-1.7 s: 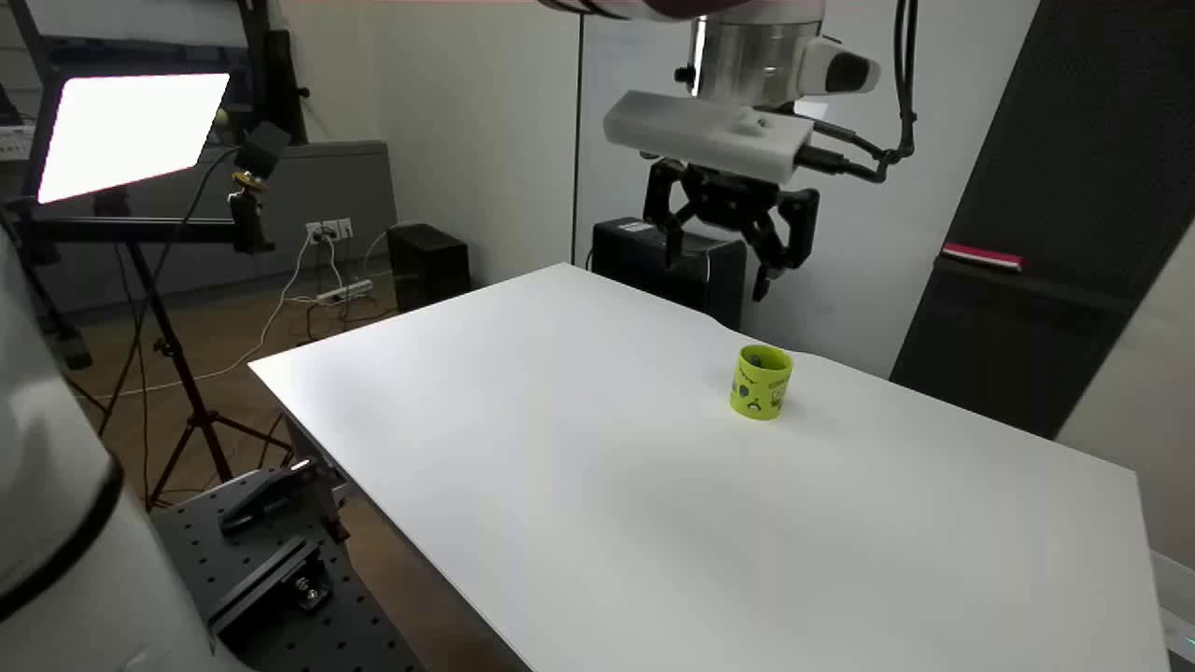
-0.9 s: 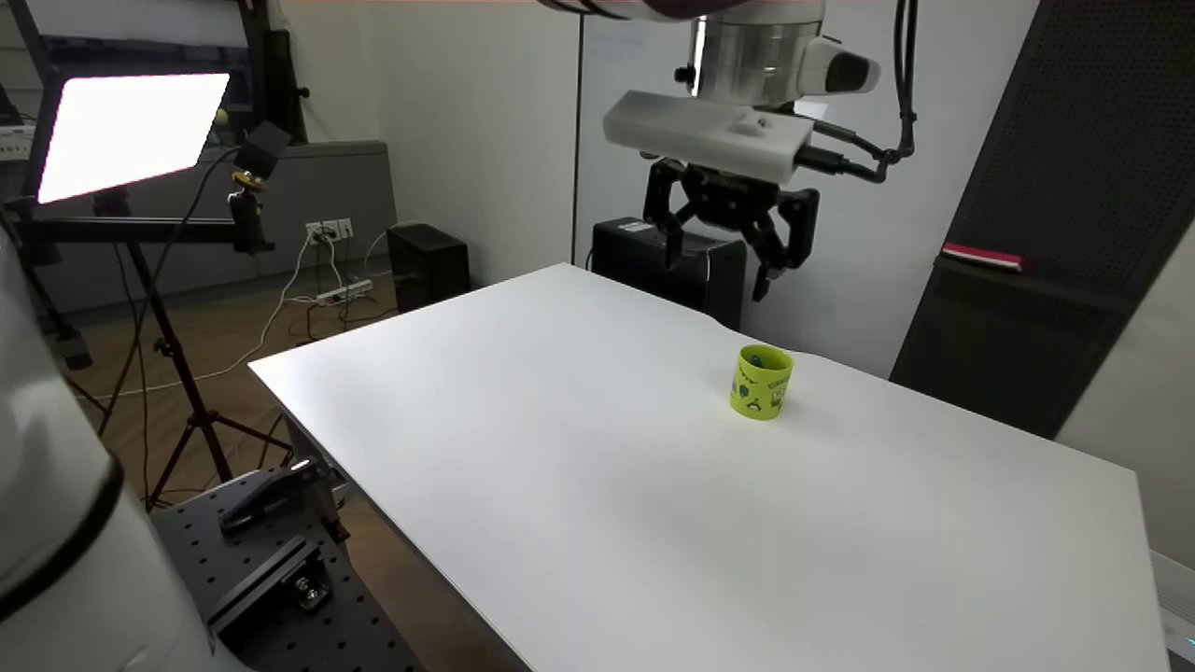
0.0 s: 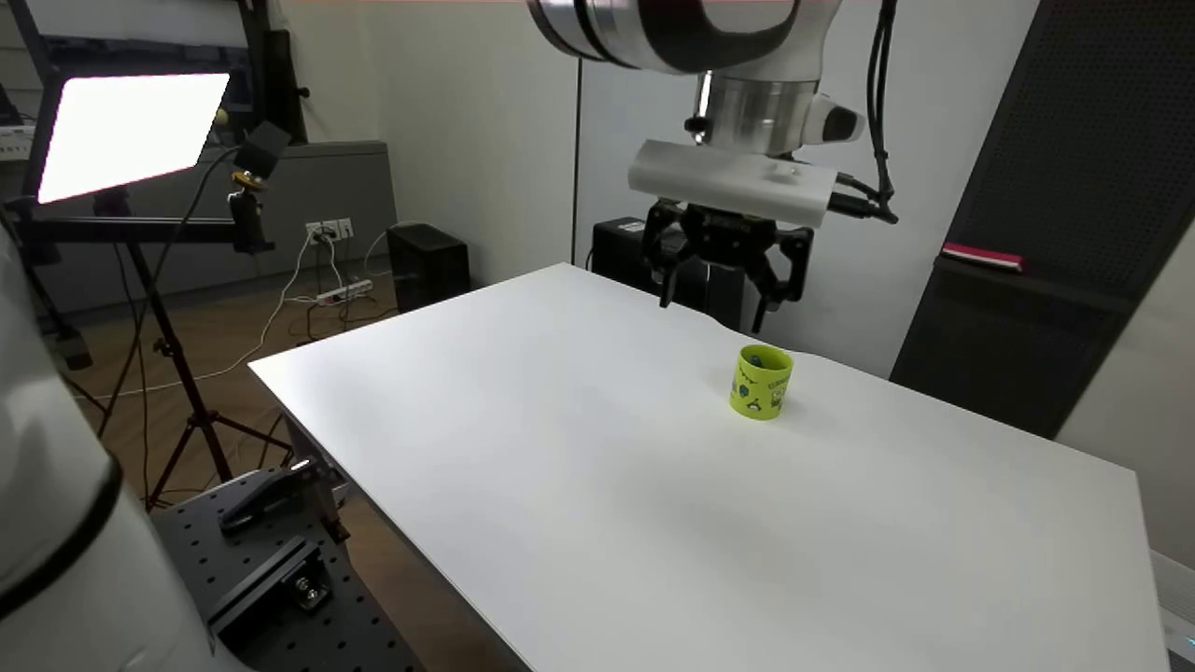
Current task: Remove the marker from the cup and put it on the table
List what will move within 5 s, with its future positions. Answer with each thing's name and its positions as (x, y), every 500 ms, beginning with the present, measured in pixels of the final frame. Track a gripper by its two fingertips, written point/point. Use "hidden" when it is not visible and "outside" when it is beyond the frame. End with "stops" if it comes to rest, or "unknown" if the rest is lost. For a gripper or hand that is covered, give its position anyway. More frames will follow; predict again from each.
gripper: (753, 327)/(671, 305) (794, 331)/(709, 318) (813, 317)/(732, 313) (814, 319)/(733, 315) (833, 331)/(752, 326) (869, 337)/(790, 332) (867, 324)/(794, 321) (832, 320)/(767, 317) (812, 331)/(751, 327) (805, 345)/(745, 341) (804, 351)/(745, 347)

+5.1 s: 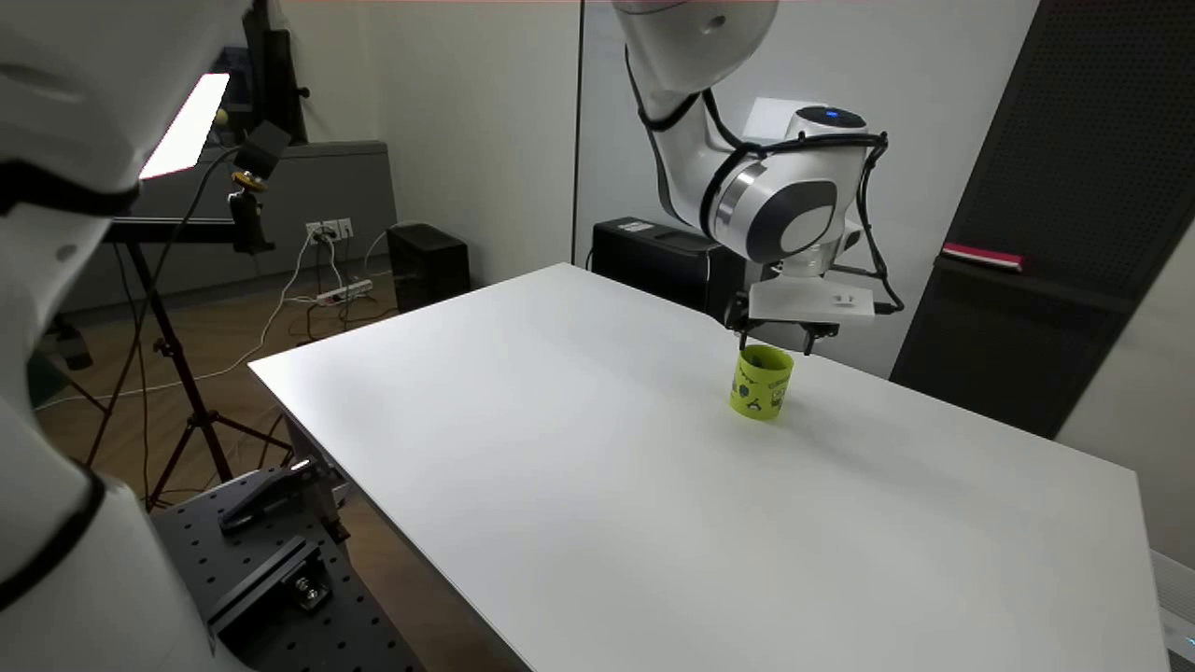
green-capped marker: (756, 375) (756, 375) (756, 375) (756, 375) (767, 374) (773, 373) (786, 368) (794, 348) (801, 323) (785, 307) (737, 321)
lime green patterned cup: (760, 383) (760, 383) (760, 383) (760, 383) (766, 382) (769, 381) (775, 381) (780, 381) stops
gripper: (804, 352)/(745, 348) (806, 357)/(747, 354) (808, 360)/(750, 357) (807, 365)/(749, 361) (790, 367)/(762, 366) (786, 367)/(778, 366) (799, 360)/(790, 359) (824, 335)/(815, 334) (827, 304)/(817, 302) (801, 292)/(793, 290) (752, 310)/(744, 308)

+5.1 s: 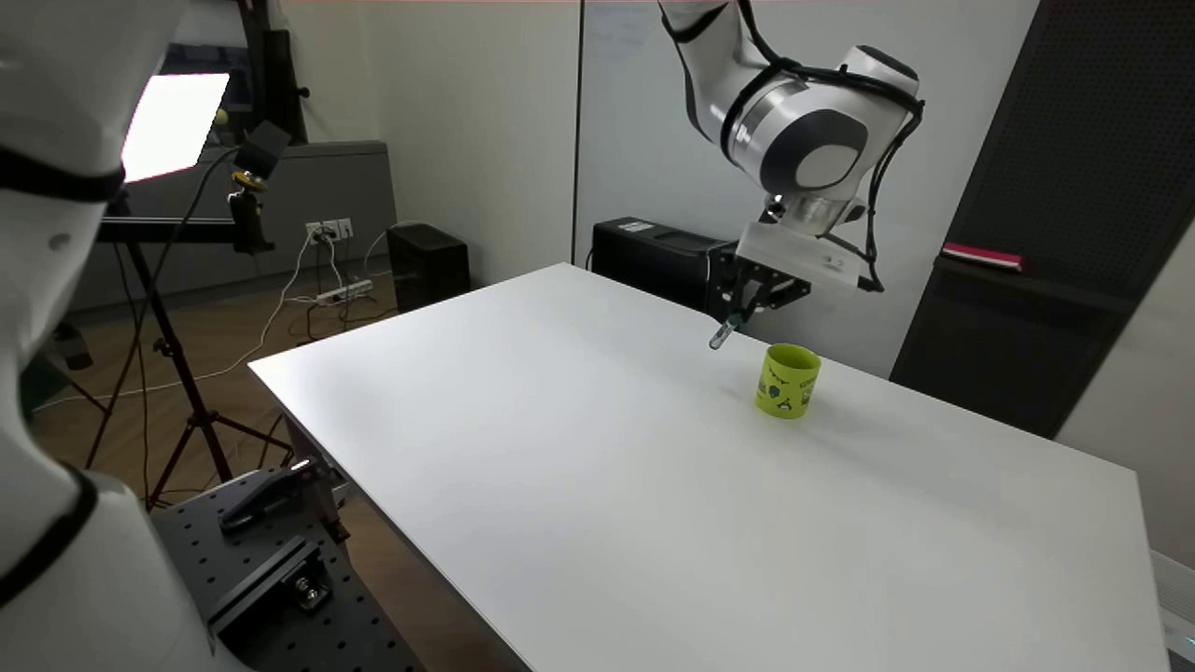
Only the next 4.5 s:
green-capped marker: (728, 329) (713, 334) (701, 343) (692, 355) (684, 366) (671, 389) (657, 391) stops
gripper: (742, 318)/(735, 315) (717, 334)/(709, 331) (705, 334)/(698, 332) (699, 344)/(691, 343) (687, 362)/(680, 361) (675, 393)/(666, 391) (683, 417)/(646, 404) (719, 398)/(666, 379) (729, 367)/(681, 348) (713, 338)/(669, 319)

